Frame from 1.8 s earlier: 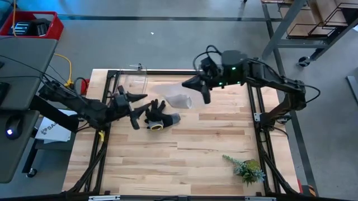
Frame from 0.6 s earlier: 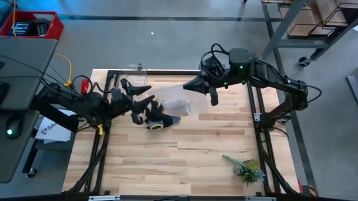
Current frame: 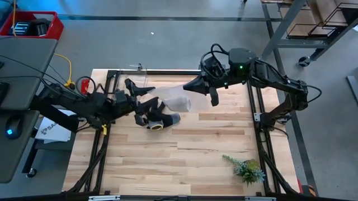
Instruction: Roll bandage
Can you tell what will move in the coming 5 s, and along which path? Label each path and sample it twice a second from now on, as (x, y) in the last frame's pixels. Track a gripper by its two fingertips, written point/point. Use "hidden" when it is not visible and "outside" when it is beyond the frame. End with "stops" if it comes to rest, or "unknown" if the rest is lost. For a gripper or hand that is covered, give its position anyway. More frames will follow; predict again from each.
plastic bag with white bandage: (179, 99) (180, 100) (180, 100) (181, 100) (181, 100) (181, 100) (181, 100) (178, 98) (176, 99) (181, 110) (186, 115)
robot's left gripper: (155, 88)/(158, 97) (157, 89)/(160, 98) (160, 88)/(163, 96) (160, 86)/(163, 94) (163, 89)/(165, 98) (163, 88)/(165, 94) (163, 90)/(163, 91) (164, 92)/(164, 92) (162, 93)/(162, 93) (178, 100)/(178, 100) (187, 105)/(187, 105)
robot's right gripper: (184, 87)/(184, 87) (184, 87)/(184, 87) (184, 87)/(184, 87) (184, 87)/(184, 87) (184, 87)/(184, 87) (184, 87)/(184, 87) (184, 87)/(184, 87) (185, 88)/(185, 88) (193, 84)/(194, 77) (189, 102)/(189, 93) (191, 110)/(190, 102)

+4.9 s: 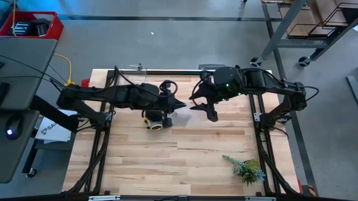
plastic bag with white bandage: (185, 114) (188, 115) (190, 115) (189, 114) (189, 113) (180, 111) (172, 107) (164, 99) (159, 99) (165, 103) (171, 107)
robot's left gripper: (186, 105)/(186, 105) (189, 104)/(189, 104) (187, 106)/(187, 106) (187, 106)/(187, 106) (186, 106)/(186, 106) (178, 98)/(178, 98) (171, 94)/(171, 94) (166, 86)/(166, 86) (158, 86)/(158, 86) (167, 97)/(167, 97) (174, 96)/(174, 96)
robot's right gripper: (190, 108)/(189, 99) (191, 110)/(190, 101) (188, 108)/(188, 106) (188, 109)/(188, 106) (188, 110)/(188, 109) (189, 107)/(189, 107) (190, 107)/(190, 107) (190, 108)/(190, 108) (194, 102)/(194, 102) (198, 101)/(199, 94) (188, 99)/(189, 89)

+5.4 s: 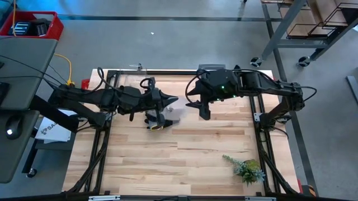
plastic bag with white bandage: (175, 109) (176, 107) (180, 109) (187, 114) (187, 114) (187, 114) (187, 114) (186, 114) (180, 113) (177, 112) (175, 112)
robot's left gripper: (178, 97)/(178, 97) (178, 97)/(178, 97) (171, 101)/(172, 104) (176, 101)/(177, 111) (186, 103)/(187, 113) (186, 101)/(187, 110) (188, 103)/(188, 110) (188, 106)/(188, 106) (182, 106)/(182, 106) (177, 104)/(177, 104) (177, 102)/(177, 102)
robot's right gripper: (186, 104)/(187, 95) (187, 100)/(187, 98) (192, 101)/(192, 101) (195, 107)/(195, 106) (192, 108)/(192, 108) (191, 109)/(191, 109) (190, 109)/(190, 109) (190, 109)/(190, 109) (189, 107)/(189, 107) stops

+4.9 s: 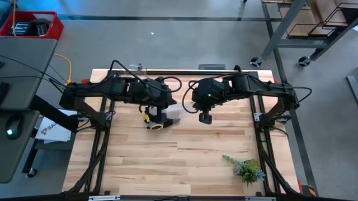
plastic bag with white bandage: (175, 111) (177, 113) (154, 102) (128, 80) (127, 78) (131, 82) (132, 87) (131, 86) (131, 86) (131, 87) (145, 92)
clear plastic container: (131, 86) (131, 86) (131, 86) (131, 86) (131, 86) (131, 86) (131, 86) (131, 86) (131, 86) (131, 86) (144, 91)
robot's left gripper: (176, 102)/(176, 102) (178, 102)/(178, 102) (159, 92)/(159, 92) (123, 69)/(123, 69) (129, 66)/(129, 66) (119, 71)/(119, 71) (125, 81)/(126, 81) (132, 76)/(137, 80) (132, 102)/(133, 108) (134, 102)/(134, 108) (140, 111)/(140, 111)
robot's right gripper: (194, 107)/(194, 107) (193, 106)/(193, 103) (204, 95)/(205, 95) (204, 92)/(204, 92) (201, 94)/(201, 94) (201, 99)/(201, 99) (199, 99)/(199, 99) (199, 96)/(199, 96) (197, 92)/(197, 92) (197, 91)/(197, 91) (201, 95)/(201, 95)

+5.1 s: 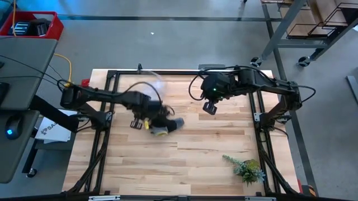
plastic bag with white bandage: (148, 94) (161, 107) (164, 114) (178, 146) (177, 136) (172, 115) (174, 117) (177, 123) (180, 127) (182, 129) (183, 130)
clear plastic container: (147, 92) (161, 101) (167, 107) (181, 141) (177, 132) (170, 112) (171, 113) (175, 119) (178, 122) (181, 123) (183, 124)
black and grey work gloves: (164, 122) (171, 131) (171, 131) (171, 131) (164, 119) (156, 104) (154, 101) stops
robot's left gripper: (142, 114)/(142, 114) (143, 122)/(143, 123) (146, 132)/(146, 132) (152, 156)/(152, 156) (155, 152)/(155, 152) (150, 127)/(150, 127) (156, 131)/(156, 131) (154, 135)/(154, 135) (157, 134)/(156, 135) (159, 131)/(155, 134) (152, 112)/(152, 117)
robot's right gripper: (204, 96)/(204, 96) (201, 95)/(201, 95) (197, 89)/(197, 89) (222, 84)/(222, 84) (224, 82)/(224, 82) (224, 81)/(224, 81) (217, 97)/(217, 97) (211, 100)/(211, 100) stops

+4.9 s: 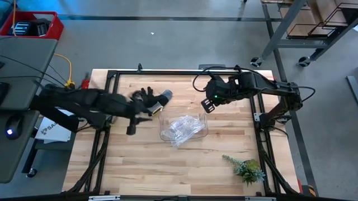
robot's left gripper: (153, 116)/(152, 122) (154, 113)/(154, 117) (151, 117)/(151, 117) (149, 112)/(149, 112) (149, 110)/(149, 110) (149, 110)/(149, 110) (149, 110)/(149, 110) (149, 110)/(149, 110) (149, 110)/(149, 110) (148, 111)/(148, 111) (140, 110)/(140, 110)
robot's right gripper: (211, 99)/(211, 99) (214, 101)/(214, 101) (230, 102)/(230, 102) (220, 112)/(220, 112) (211, 103)/(211, 103) (214, 110)/(214, 110) (219, 123)/(219, 123) (224, 116)/(224, 116) stops

